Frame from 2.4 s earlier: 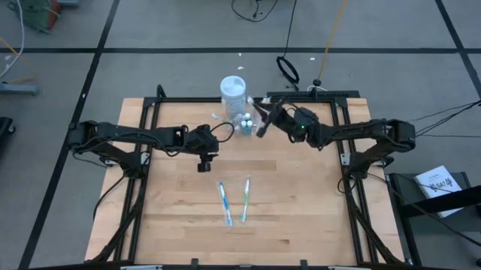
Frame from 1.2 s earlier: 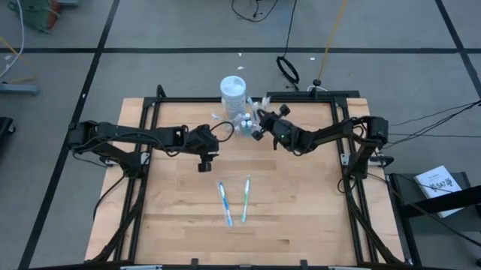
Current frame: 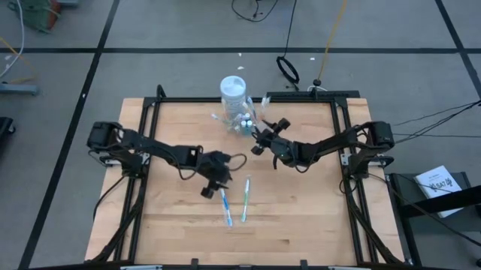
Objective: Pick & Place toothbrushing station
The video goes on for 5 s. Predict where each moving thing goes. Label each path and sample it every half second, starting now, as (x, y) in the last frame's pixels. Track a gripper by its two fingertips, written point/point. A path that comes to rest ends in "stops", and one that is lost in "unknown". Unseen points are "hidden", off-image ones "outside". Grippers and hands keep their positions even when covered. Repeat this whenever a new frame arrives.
blue toothbrush: (225, 204) (228, 200) (230, 197) (233, 154) (232, 122) (236, 118) (237, 108) (238, 106) stops
robot's left gripper: (231, 179)/(227, 187) (228, 204)/(222, 210) (226, 201)/(225, 203) (236, 160)/(236, 160) (232, 122)/(232, 122) (237, 117)/(237, 117) (237, 105)/(238, 105) stops
robot's right gripper: (255, 127)/(262, 121) (259, 127)/(266, 121) (260, 129)/(267, 123) (271, 131)/(278, 125) (289, 127)/(296, 123) (285, 131)/(290, 126) stops

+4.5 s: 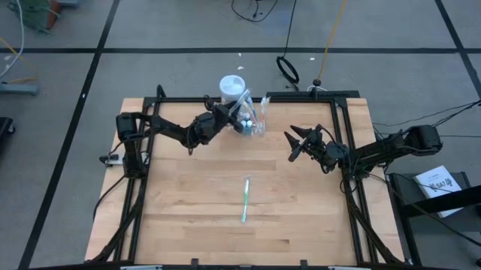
blue toothbrush: (237, 106) (237, 104) (237, 106) (235, 109) (233, 111) (232, 112) (232, 113) stops
robot's left gripper: (236, 102)/(240, 105) (239, 103)/(240, 104) (238, 103)/(239, 103) (236, 107)/(237, 107) (233, 108)/(234, 108) (232, 112)/(233, 113) (232, 114)/(233, 115) (226, 113)/(231, 116) (225, 115)/(230, 120) (217, 113)/(222, 118) (212, 119)/(217, 125)
robot's right gripper: (285, 131)/(290, 126) (285, 131)/(290, 126) (285, 131)/(290, 126) (285, 131)/(290, 126) (285, 131)/(290, 126) (285, 131)/(290, 126) (285, 131)/(290, 126) (284, 132)/(289, 127) (270, 143)/(273, 137) (253, 184)/(249, 177) (249, 205)/(243, 199)

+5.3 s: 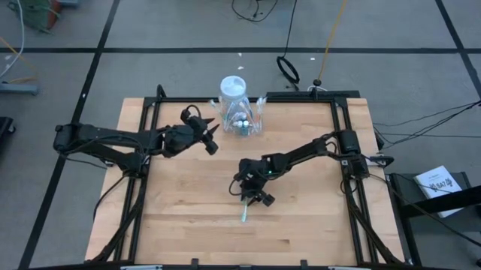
green toothbrush: (246, 200) (246, 200) (251, 162) (251, 121) (251, 110) (252, 113) (253, 113) stops
robot's right gripper: (247, 206)/(242, 201) (247, 197)/(247, 197) (247, 166)/(247, 166) (258, 113)/(259, 113) (250, 106)/(250, 106) (252, 108)/(252, 108) (251, 113)/(252, 113) (257, 116)/(257, 116) (258, 118)/(258, 118) (261, 117)/(264, 114) (275, 123)/(279, 118)

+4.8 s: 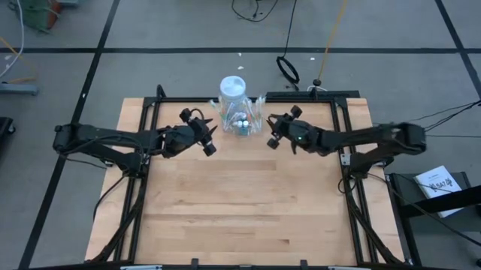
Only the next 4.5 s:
robot's left gripper: (213, 119)/(218, 125) (195, 119)/(199, 126) (189, 129)/(191, 137) (182, 134)/(183, 141) (172, 142)/(172, 150) (180, 148)/(180, 156) (188, 152)/(188, 159) stops
robot's right gripper: (267, 119)/(271, 114) (286, 123)/(289, 118) (294, 133)/(297, 128) (307, 144)/(308, 138) (309, 153)/(309, 147) (306, 155)/(306, 149) stops

